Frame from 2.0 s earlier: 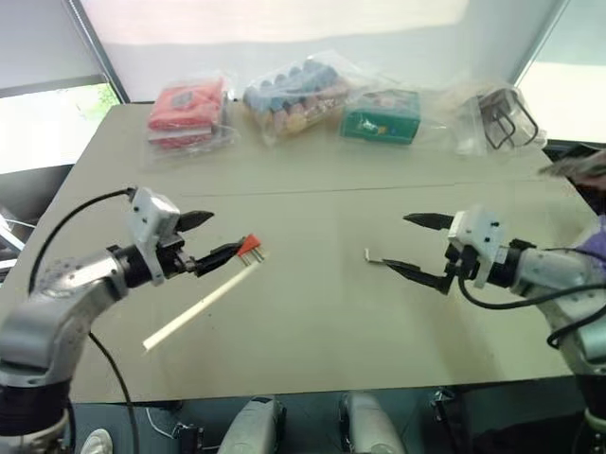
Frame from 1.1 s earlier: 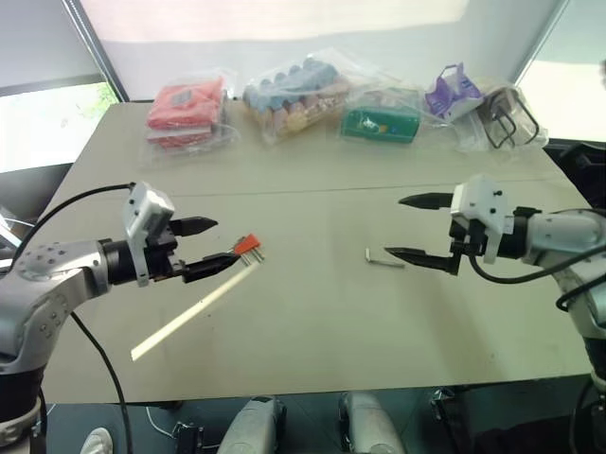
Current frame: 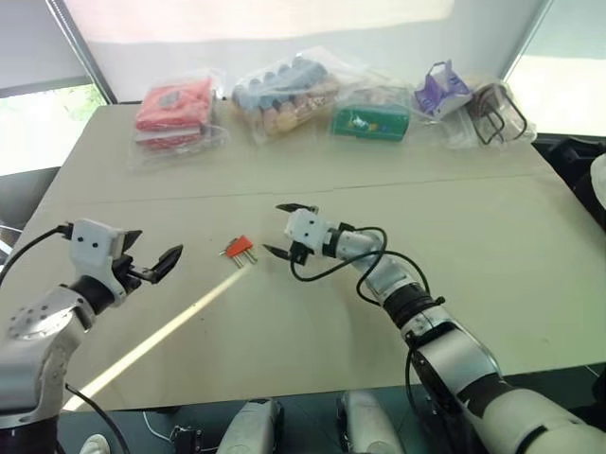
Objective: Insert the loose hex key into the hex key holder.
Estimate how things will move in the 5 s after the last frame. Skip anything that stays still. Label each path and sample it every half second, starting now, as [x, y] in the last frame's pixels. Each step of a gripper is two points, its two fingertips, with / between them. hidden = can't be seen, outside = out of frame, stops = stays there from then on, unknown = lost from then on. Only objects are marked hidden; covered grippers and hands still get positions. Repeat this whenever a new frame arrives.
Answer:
orange hex key holder: [241, 250] [232, 252] [228, 251] [230, 251] [232, 250] [235, 250] [248, 252] [257, 253] [255, 256] [251, 257] [247, 258]
purple bag: [443, 92] [432, 90] [432, 90] [434, 90] [437, 90] [439, 90] [447, 93] [446, 93] [437, 91] [431, 89] [425, 89]
left gripper: [143, 231]/[183, 245] [141, 232]/[182, 246] [138, 236]/[181, 251] [151, 233]/[191, 248] [165, 222]/[198, 236] [193, 219]/[222, 237] [217, 217]/[241, 240] [235, 214]/[256, 237] [221, 210]/[246, 233] [200, 210]/[232, 232] [196, 217]/[229, 238]
right gripper: [276, 206]/[262, 245] [260, 217]/[250, 256] [241, 230]/[233, 272] [261, 224]/[252, 263] [277, 214]/[264, 253] [299, 197]/[281, 235] [300, 200]/[282, 238] [297, 212]/[282, 251] [285, 221]/[275, 260] [270, 228]/[264, 266] [262, 230]/[256, 267]

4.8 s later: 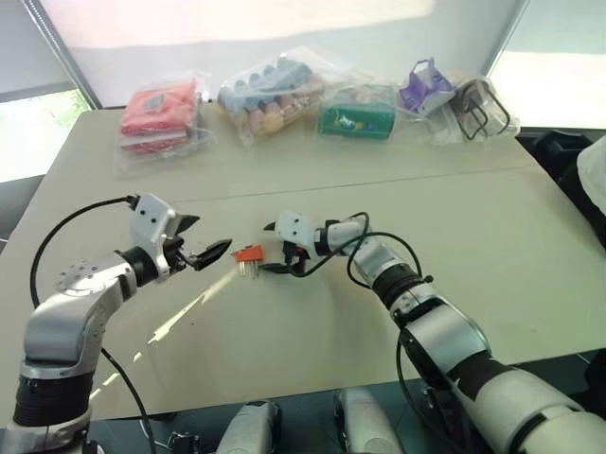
orange hex key holder: [248, 257] [246, 258] [242, 260] [241, 259] [255, 224] [267, 198] [271, 200] [272, 201] [274, 202] stops
purple bag: [427, 89] [422, 88] [422, 88] [426, 89] [430, 89] [433, 90] [433, 90] [433, 90] [435, 91] [439, 92] [444, 94]
left gripper: [200, 218]/[232, 239] [189, 216]/[224, 236] [188, 217]/[223, 237] [188, 219]/[224, 238] [228, 202]/[260, 222] [262, 188]/[290, 208] [274, 189]/[288, 202] [279, 192]/[285, 199] [282, 193]/[287, 200] stops
right gripper: [263, 229]/[258, 267] [259, 231]/[255, 269] [254, 241]/[252, 267] [252, 248]/[251, 265] [268, 213]/[268, 233] [282, 186]/[283, 208] [285, 186]/[285, 208] [288, 183]/[286, 211] [301, 183]/[298, 227] [327, 212]/[323, 245] [353, 242]/[349, 262]

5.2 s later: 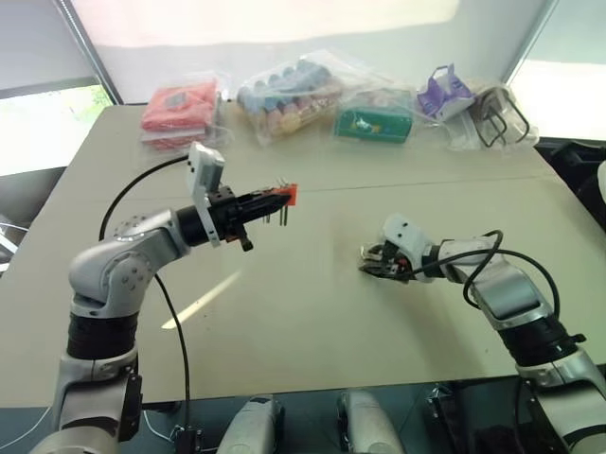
orange hex key holder: [279, 200] [281, 198] [289, 183] [286, 180] [287, 177] [287, 175] [288, 175] [291, 174] [297, 173] [326, 195] [366, 241]
metal hex key: [377, 260] [358, 212] [310, 113] [308, 127] [305, 128] [301, 131] [304, 130] [307, 142] [312, 162] [339, 195] [377, 242]
left gripper: [285, 190]/[291, 197] [288, 189]/[294, 196] [294, 174]/[301, 181] [292, 171]/[298, 177] [292, 168]/[299, 173] [293, 166]/[299, 171] [293, 166]/[300, 171] [296, 165]/[303, 170] [301, 163]/[308, 169] [330, 187]/[336, 192] [370, 234]/[375, 238]
right gripper: [364, 253]/[359, 269] [347, 193]/[343, 197] [312, 90]/[306, 91] [310, 106]/[304, 107] [305, 107]/[300, 109] [301, 109]/[295, 111] [306, 108]/[300, 110] [330, 141]/[320, 145] [368, 196]/[354, 205] [413, 230]/[395, 241] [432, 228]/[412, 238]

